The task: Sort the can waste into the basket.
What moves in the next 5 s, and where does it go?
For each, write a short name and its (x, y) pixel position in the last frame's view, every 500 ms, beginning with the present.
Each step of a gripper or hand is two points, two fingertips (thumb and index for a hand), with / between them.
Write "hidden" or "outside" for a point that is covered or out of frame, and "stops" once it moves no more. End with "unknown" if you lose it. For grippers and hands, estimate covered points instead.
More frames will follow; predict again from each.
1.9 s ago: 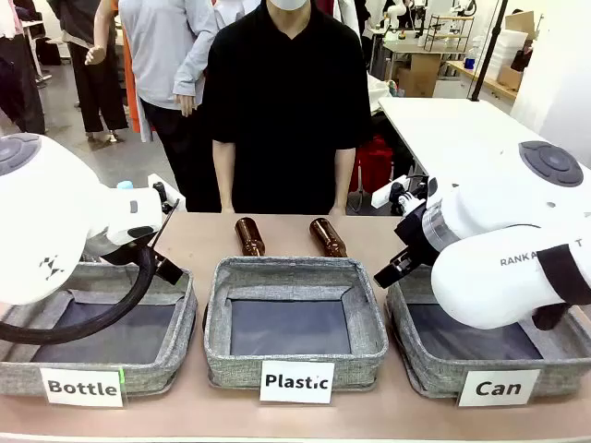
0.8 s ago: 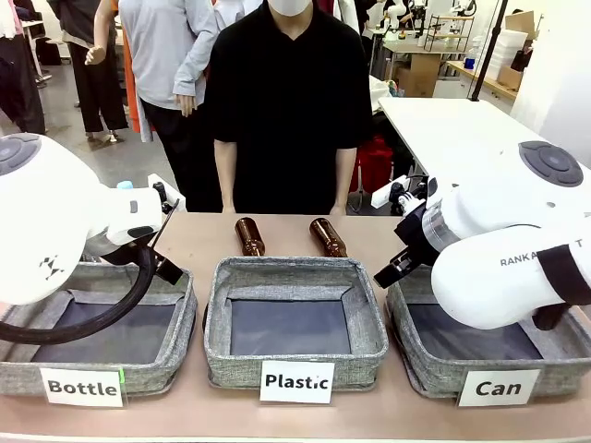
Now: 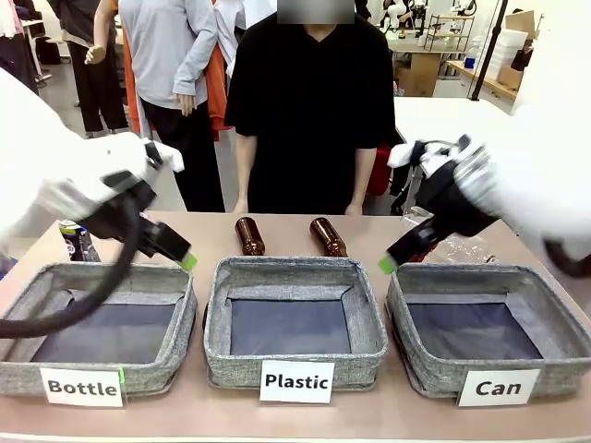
large clear plastic bottle: (449, 240) (449, 240) (449, 240) (449, 240) (449, 240) (449, 239) (449, 238) (452, 175) (361, 237) (310, 287) (290, 320)
hand on the left: (247, 216)/(240, 230) (246, 216)/(239, 230) (236, 223)/(230, 236) (231, 228)/(225, 240) (229, 230)/(223, 242) (229, 230)/(223, 242) (229, 230)/(223, 242) (228, 231)/(223, 243) (226, 231)/(221, 243) (224, 230)/(219, 242) (221, 228)/(216, 240)
hand on the right: (346, 216)/(351, 229) (344, 217)/(349, 230) (337, 221)/(341, 234) (330, 223)/(335, 233) (320, 211)/(328, 215) (360, 218)/(382, 218) (400, 224)/(436, 221) (417, 179)/(464, 167) (345, 215)/(373, 216) (308, 258)/(325, 265) (297, 266)/(309, 276)
robot's left gripper: (189, 265)/(156, 252) (22, 197)/(13, 216) outside outside outside stops
robot's right gripper: (418, 250)/(387, 264) (573, 229)/(561, 210) outside outside outside outside (549, 229)/(538, 223) outside outside (519, 237)/(519, 238) (505, 225)/(504, 229)

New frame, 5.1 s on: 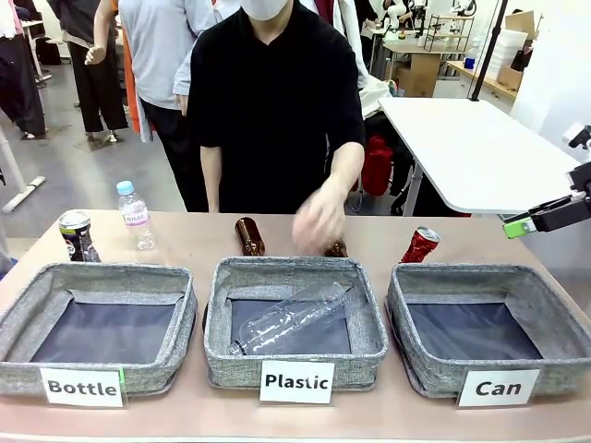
crushed red can: (418, 249) (418, 249) (418, 249) (418, 249) (418, 249) (418, 249) (416, 249) (414, 248) (415, 248) (414, 247) (433, 244)
brown glass bottle: (331, 242) (331, 242) (331, 242) (331, 242) (331, 242) (331, 242) (331, 242) (330, 239) (329, 223) (263, 211) (199, 235)
hand on the left: (220, 229)/(215, 241) (214, 233)/(210, 245) (212, 234)/(207, 246) (213, 234)/(208, 246) (226, 226)/(223, 235) (250, 209)/(255, 212) (295, 205)/(297, 210) (341, 219)/(337, 238) (334, 206)/(330, 227) (276, 204)/(256, 214) (217, 231)/(187, 237)
hand on the right: (297, 238)/(308, 249) (312, 217)/(318, 228) (321, 223)/(326, 235) (323, 225)/(327, 237) (326, 227)/(330, 239) (334, 228)/(338, 240) (336, 227)/(340, 239) (336, 226)/(340, 238) (335, 226)/(338, 238) (332, 225)/(336, 237) (328, 223)/(332, 235)
robot's right gripper: (506, 226)/(504, 230) (478, 228)/(472, 233) (470, 229)/(464, 233) (457, 238)/(466, 255) (443, 229)/(454, 249) (424, 235)/(437, 254) (413, 240)/(427, 259) (404, 242)/(420, 260) (402, 242)/(421, 259) (405, 251)/(408, 254) (403, 245)/(412, 253)

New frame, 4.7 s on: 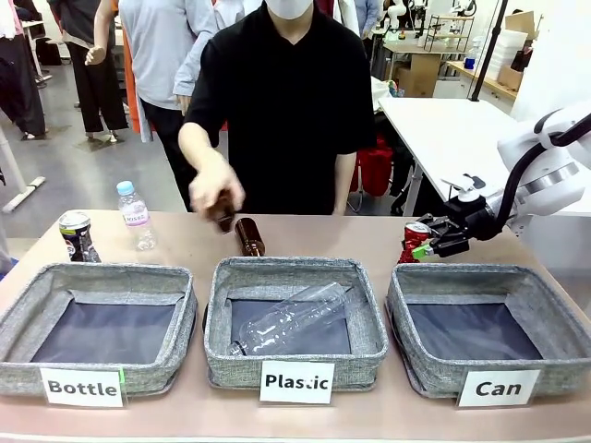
crushed red can: (413, 246) (447, 244) (480, 242) (515, 294) (518, 288) (493, 308) (473, 325) stops
brown glass bottle: (220, 207) (185, 254) (150, 302) (136, 320) (141, 317) stops
hand on the left: (239, 207)/(209, 209) (202, 247)/(172, 257) (165, 287)/(136, 305) (160, 280)/(139, 297) (244, 202)/(248, 204) (229, 212)/(228, 220) (218, 221)/(213, 233) (219, 220)/(214, 233) (237, 206)/(232, 218) (256, 193)/(250, 202) (264, 234)/(249, 246)
hand on the right: (331, 224)/(334, 236) (326, 222)/(330, 234) (322, 219)/(327, 232) (320, 218)/(325, 231) (323, 221)/(328, 234) (321, 219)/(326, 232) (319, 218)/(324, 231) (320, 219)/(324, 232) (328, 222)/(332, 235) (334, 226)/(337, 238) (334, 226)/(338, 238)
robot's left gripper: outside outside outside outside outside outside outside outside/(2, 242) stops
robot's right gripper: (402, 247)/(412, 256) (406, 235)/(415, 243) (454, 207)/(466, 217) (501, 296)/(517, 312) (503, 282)/(515, 301) (495, 279)/(516, 312) (490, 276)/(517, 316) (483, 286)/(509, 321) (459, 237)/(482, 234) (451, 210)/(471, 183) (451, 216)/(471, 193)

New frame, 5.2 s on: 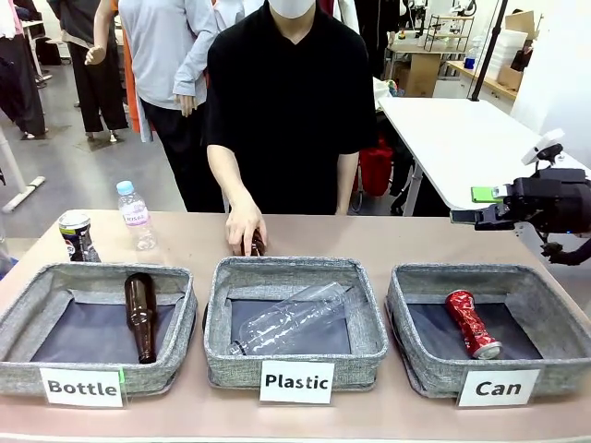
brown glass bottle: (250, 241) (218, 201) (149, 232) (110, 299) (103, 316) (94, 318) stops
hand on the left: (265, 243)/(248, 256) (234, 204)/(211, 207) (168, 235)/(132, 234) (129, 296)/(90, 306) (122, 299)/(94, 316) (213, 173)/(214, 183) (215, 228)/(211, 240) (215, 229)/(211, 241) (216, 223)/(211, 235) (187, 196)/(175, 205) (158, 198)/(132, 194)
hand on the right: (334, 226)/(338, 238) (332, 226)/(336, 238) (329, 224)/(332, 236) (324, 220)/(328, 232) (322, 218)/(326, 231) (323, 222)/(327, 234) (317, 223)/(321, 235) (317, 223)/(322, 235) (318, 224)/(322, 236) (328, 227)/(331, 239) (334, 227)/(337, 239)
robot's left gripper: outside/(1, 241) outside (17, 237)/(13, 237) outside outside outside outside outside outside outside/(1, 215) (23, 264)/(35, 233)

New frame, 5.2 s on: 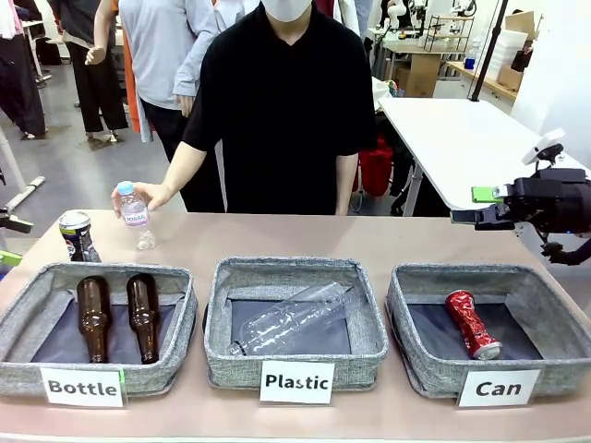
small water bottle with blue cap: (136, 216) (150, 197) (228, 205) (278, 271) (289, 289) (284, 297) (280, 303) stops
hand on the left: (150, 208)/(115, 196) (159, 196)/(127, 181) (246, 194)/(218, 211) (294, 245)/(285, 273) (300, 246)/(289, 269) (256, 234)/(249, 251) (222, 225)/(217, 237) (224, 226)/(219, 238) (226, 226)/(222, 238) (231, 228)/(227, 240) (233, 229)/(228, 241)
hand on the right: (334, 227)/(338, 239) (335, 227)/(339, 239) (335, 224)/(339, 236) (334, 220)/(338, 233) (331, 220)/(335, 233) (325, 222)/(329, 234) (322, 224)/(326, 236) (325, 224)/(329, 236) (324, 222)/(329, 234) (332, 225)/(336, 237) (334, 226)/(338, 238)
robot's left gripper: (19, 260)/(30, 229) outside outside (22, 258)/(30, 229) (38, 249)/(42, 223) (52, 249)/(54, 225) (68, 252)/(70, 228) (77, 251)/(80, 228) (89, 247)/(90, 233) (92, 245)/(94, 232) (91, 242)/(93, 230)

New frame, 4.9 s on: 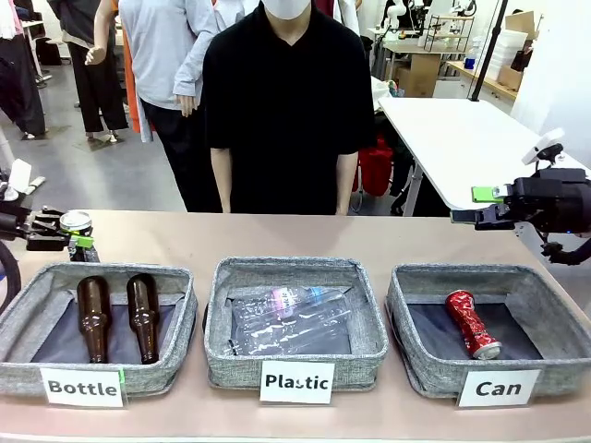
crushed black can: (80, 241) (58, 200) (18, 242) (11, 256) (101, 249) (358, 241) (471, 236) (470, 244) (449, 262) (474, 265) (513, 259)
robot's left gripper: (92, 244)/(94, 232) (70, 203)/(75, 188) (14, 245)/(33, 225) (8, 257)/(29, 236) (115, 227)/(125, 210) (406, 255)/(391, 231) (495, 250)/(479, 226) (491, 259)/(477, 234) (438, 288)/(430, 265) (523, 277)/(508, 256) (538, 270)/(518, 245)
robot's right gripper: (452, 216)/(472, 192) (452, 216)/(472, 192) (452, 216)/(472, 192) (452, 216)/(472, 192) (477, 226)/(493, 203) outside outside outside stops

